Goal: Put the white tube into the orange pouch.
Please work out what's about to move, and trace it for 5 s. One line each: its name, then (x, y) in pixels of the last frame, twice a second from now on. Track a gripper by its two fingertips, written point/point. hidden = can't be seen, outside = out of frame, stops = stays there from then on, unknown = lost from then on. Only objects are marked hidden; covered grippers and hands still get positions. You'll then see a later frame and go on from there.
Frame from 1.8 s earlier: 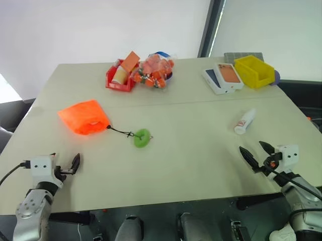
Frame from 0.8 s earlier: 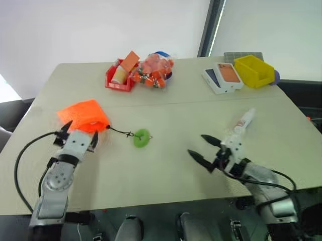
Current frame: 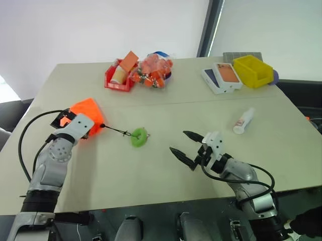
orange drawstring pouch: (83, 117) (84, 120) (85, 122) (115, 142) (120, 148) (120, 151) (119, 151) (119, 150) (119, 150) stops
green ring: (139, 137) (138, 137) (138, 137) (148, 139) (155, 141) stops
white tube: (245, 122) (245, 122) (245, 122) (245, 122) (240, 119) (242, 121) (240, 119) (200, 136) (160, 153) (157, 150) (163, 154)
left gripper: (82, 116)/(94, 124) (87, 122)/(94, 127) (92, 128)/(95, 130) (138, 143)/(140, 145) (126, 167)/(129, 168) (129, 161)/(131, 162) (133, 159)/(135, 160) (136, 156)/(137, 157) (138, 153)/(139, 154) (139, 154)/(140, 155) (140, 148)/(141, 150)
right gripper: (169, 147)/(183, 131) (169, 145)/(183, 130) (170, 144)/(183, 129) (206, 123)/(225, 115) (229, 125)/(248, 123) (235, 126)/(247, 126) (235, 124)/(246, 124) (198, 142)/(206, 137) (161, 160)/(166, 149) (158, 157)/(163, 146) (166, 161)/(170, 150)

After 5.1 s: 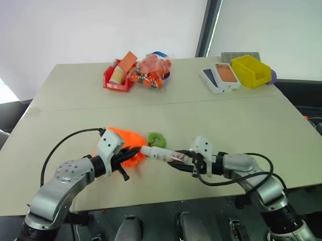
orange drawstring pouch: (121, 148) (121, 149) (120, 152) (120, 153) (119, 153) (118, 153) (122, 155) stops
green ring: (156, 141) (155, 140) (155, 140) (155, 140) (156, 140) (157, 141) (172, 135) (178, 136) stops
white tube: (165, 155) (149, 150) (138, 149) (134, 152) (133, 159) (131, 165) (132, 169) (132, 169) (132, 169) (125, 165) hidden
left gripper: (140, 147)/(141, 148) (143, 152)/(144, 153) (143, 157)/(144, 159) (138, 158)/(141, 160) (127, 152)/(133, 158) (116, 147)/(126, 156) (115, 141)/(125, 150) (122, 145)/(132, 153) (122, 144)/(133, 153) (116, 142)/(126, 151) (114, 139)/(125, 149)
right gripper: (168, 163)/(172, 151) (151, 157)/(156, 146) (142, 156)/(145, 142) (143, 154)/(146, 140) (149, 148)/(153, 138) (156, 141)/(159, 137) (173, 134)/(176, 131) (183, 138)/(189, 132) (163, 165)/(165, 162) (145, 165)/(147, 163) (156, 157)/(157, 156)

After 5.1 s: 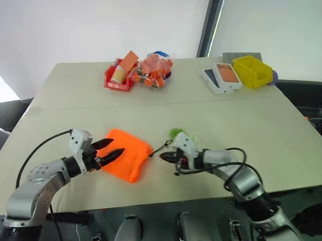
orange drawstring pouch: (125, 155) (125, 155) (124, 155) (123, 154) (123, 155) (122, 156) (121, 157) (120, 155) (117, 155) stops
green ring: (179, 137) (178, 137) (182, 128) (186, 120) (186, 113) (181, 114) (176, 115) (181, 115) (189, 114) (193, 115) (178, 129)
left gripper: (114, 139)/(125, 149) (126, 137)/(136, 147) (129, 128)/(140, 139) (133, 120)/(144, 132) (148, 116)/(158, 132) (151, 129)/(157, 139) (154, 141)/(155, 147) (153, 146)/(152, 149) (149, 150)/(148, 153) (143, 148)/(144, 158) (106, 124)/(117, 134)
right gripper: (159, 156)/(160, 154) (177, 136)/(191, 126) (182, 127)/(191, 120) (186, 118)/(192, 115) (187, 111)/(190, 110) (182, 112)/(185, 111) (177, 113)/(180, 112) (183, 113)/(185, 112) (191, 112)/(194, 111) (195, 113)/(203, 109) (199, 133)/(211, 126)

